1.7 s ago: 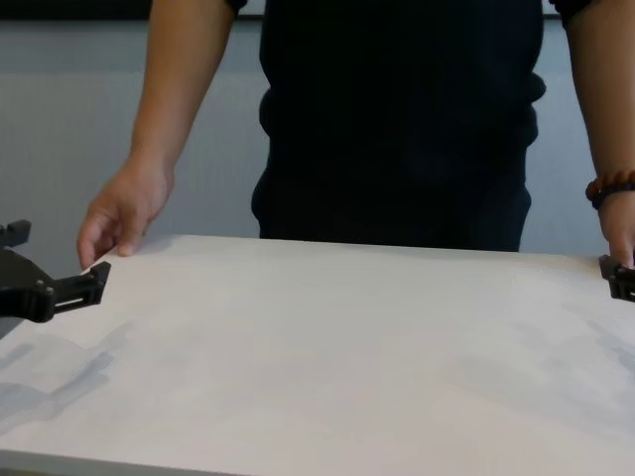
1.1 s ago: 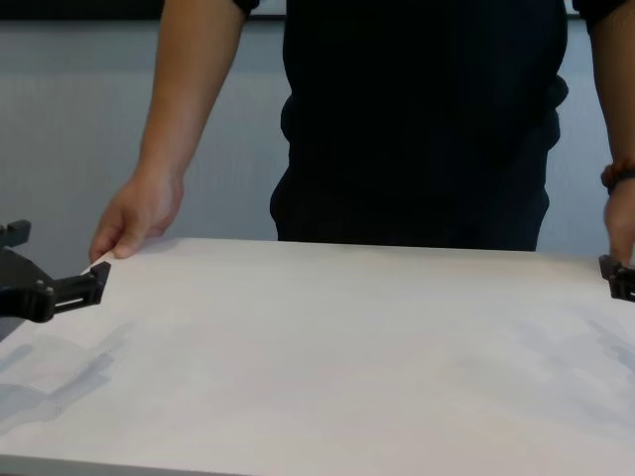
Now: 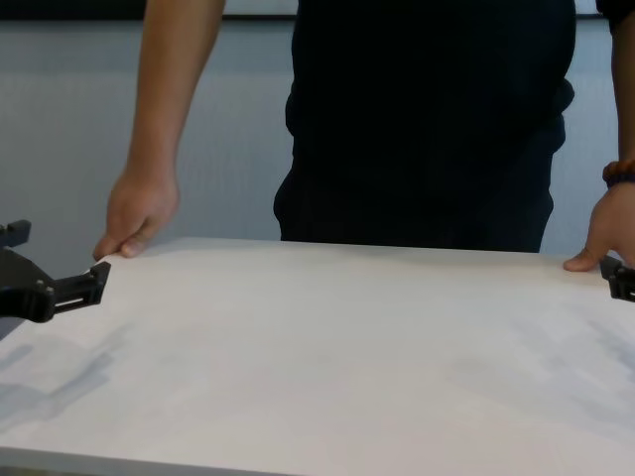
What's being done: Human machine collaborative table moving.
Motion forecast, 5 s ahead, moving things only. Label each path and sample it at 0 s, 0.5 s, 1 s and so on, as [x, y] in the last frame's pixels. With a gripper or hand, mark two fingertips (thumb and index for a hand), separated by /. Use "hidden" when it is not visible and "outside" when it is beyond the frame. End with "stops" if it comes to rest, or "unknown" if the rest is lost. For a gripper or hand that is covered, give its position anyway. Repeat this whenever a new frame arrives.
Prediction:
right gripper: [633, 222]/[604, 261] [633, 222]/[605, 261] [633, 222]/[605, 261] [633, 262]/[605, 300] [633, 312]/[605, 349] [633, 342]/[605, 378] outside outside [621, 416]/[610, 474] [618, 402]/[604, 474] [615, 399]/[599, 474]
hand on the left: [127, 253]/[96, 260] [126, 253]/[95, 261] [125, 254]/[94, 262] [122, 256]/[91, 263] [119, 258]/[88, 265] stops
hand on the right: [568, 267]/[633, 278] [567, 266]/[633, 278] [566, 265]/[633, 278] [562, 264]/[633, 278] [558, 263]/[633, 278] stops

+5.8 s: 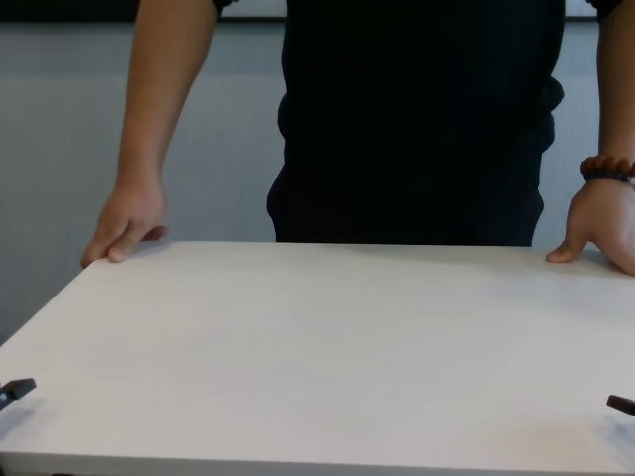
left gripper: [33, 384]/[65, 474] [33, 379]/[66, 471] [34, 374]/[67, 467] stops
right gripper: [609, 401]/[591, 474] [608, 387]/[588, 474] [607, 374]/[584, 474] [606, 371]/[583, 474] [607, 367]/[583, 473] [606, 369]/[582, 474] [605, 370]/[582, 474] [600, 382]/[583, 465] [594, 397]/[585, 448] [592, 406]/[588, 435] [593, 406]/[588, 435]
hand on the left: [115, 258]/[83, 267] [113, 255]/[91, 260] [111, 252]/[98, 254] [109, 251]/[102, 251] [110, 246]/[103, 246] [111, 247]/[103, 247] [112, 248]/[104, 247] [113, 248]/[104, 247] [114, 249]/[104, 249] [116, 249]/[106, 249] [118, 245]/[108, 245]

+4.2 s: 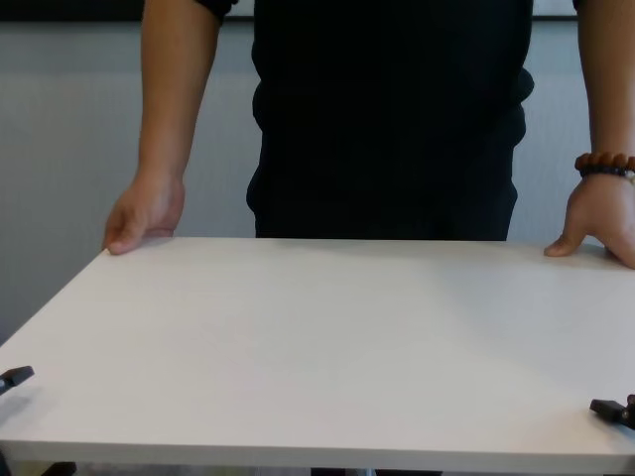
left gripper: [31, 372]/[70, 463] [31, 372]/[70, 463] [32, 373]/[70, 462] [39, 382]/[62, 449] [42, 386]/[53, 433] [43, 389]/[50, 422] [43, 391]/[50, 420] [44, 393]/[50, 421] [44, 394]/[50, 422] [44, 396]/[50, 423] [56, 390]/[62, 417]
right gripper: [591, 406]/[587, 435] [592, 406]/[588, 435] [593, 407]/[588, 434] [593, 407]/[588, 434] [593, 407]/[588, 434] [593, 407]/[588, 434] [593, 407]/[588, 434] [593, 407]/[588, 434] [593, 406]/[588, 434] [593, 406]/[588, 433] [595, 393]/[590, 420]
hand on the left: [115, 251]/[104, 251] [117, 247]/[107, 247] [119, 244]/[109, 244] [118, 246]/[109, 246] [117, 248]/[108, 248] [113, 251]/[106, 251] [112, 253]/[106, 252] [112, 254]/[106, 253] [105, 258]/[96, 261] [100, 262]/[88, 267] [102, 262]/[91, 264]
hand on the right: [548, 253]/[633, 268] [551, 251]/[633, 267] [554, 250]/[633, 266] [567, 255]/[633, 266] [612, 268]/[633, 265] [613, 269]/[633, 265] [624, 272]/[633, 268] [631, 276]/[633, 272] [633, 278]/[633, 275] [633, 276]/[633, 277] [633, 264]/[633, 269]

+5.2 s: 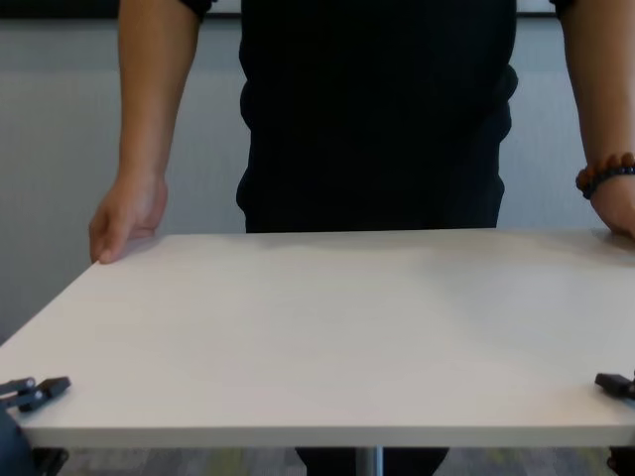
white table: [352, 333] [352, 300] [352, 276] [354, 267] [358, 263] [362, 259] [370, 263] [378, 270] [385, 276] [384, 282] [384, 283]
left gripper: [67, 383]/[73, 410] [93, 340]/[98, 366] [113, 310]/[118, 337] [127, 299]/[132, 326] [141, 296]/[145, 321] [154, 292]/[158, 317] [170, 297]/[174, 321] [185, 306]/[188, 329] [197, 312]/[199, 336] [195, 320]/[197, 343] [193, 321]/[196, 344]
right gripper: [597, 380]/[592, 408] [586, 341]/[582, 369] [571, 319]/[567, 347] [556, 313]/[553, 339] [543, 308]/[539, 334] [529, 303]/[526, 328] [525, 306]/[522, 330] [528, 314]/[524, 337] [531, 322]/[527, 346] [523, 327]/[520, 350] [522, 327]/[519, 351]
hand on the left: [105, 260]/[94, 262] [109, 229]/[96, 232] [116, 203]/[100, 209] [124, 193]/[107, 200] [133, 191]/[114, 198] [142, 189]/[122, 196] [152, 197]/[132, 204] [162, 205]/[142, 212] [172, 210]/[151, 216] [171, 218]/[150, 224] [171, 219]/[150, 225]
hand on the right: [633, 254]/[633, 261] [633, 228]/[633, 237] [633, 215]/[633, 223] [633, 212]/[633, 218] [633, 210]/[633, 215] [632, 208]/[633, 212] [632, 213]/[633, 216] [632, 221]/[633, 223] [632, 228]/[633, 230] [628, 232]/[633, 234] [628, 232]/[633, 234]

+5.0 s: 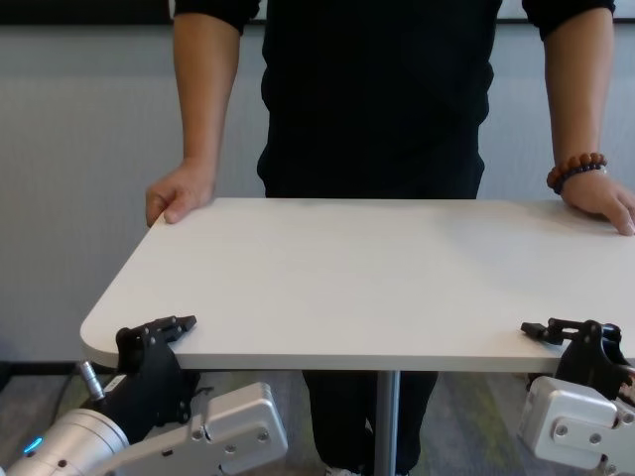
left gripper: [193, 321]/[196, 344] [193, 321]/[196, 345] [193, 319]/[202, 351] [193, 315]/[212, 367] [189, 316]/[213, 389] [175, 314]/[207, 390] [151, 325]/[198, 403] [114, 322]/[184, 398] [68, 344]/[141, 426] [36, 333]/[114, 420] [32, 283]/[113, 369]
right gripper: [522, 327]/[519, 351] [522, 327]/[519, 351] [523, 325]/[509, 371] [525, 319]/[503, 393] [529, 315]/[504, 401] [533, 293]/[501, 387] [560, 278]/[505, 371] [577, 279]/[506, 368] [572, 310]/[498, 404] [569, 304]/[492, 401] [569, 243]/[486, 340]
hand on the left: [171, 219]/[150, 225] [170, 219]/[149, 225] [170, 218]/[149, 224] [170, 216]/[149, 223] [170, 218]/[149, 225] [174, 219]/[152, 227] [169, 222]/[147, 230] [163, 229]/[141, 237] stops
hand on the right: [628, 232]/[633, 234] [628, 231]/[633, 234] [628, 229]/[633, 232] [628, 227]/[633, 230] [627, 225]/[633, 228] [627, 228]/[633, 230] [614, 232]/[633, 232] [613, 240]/[633, 237] stops

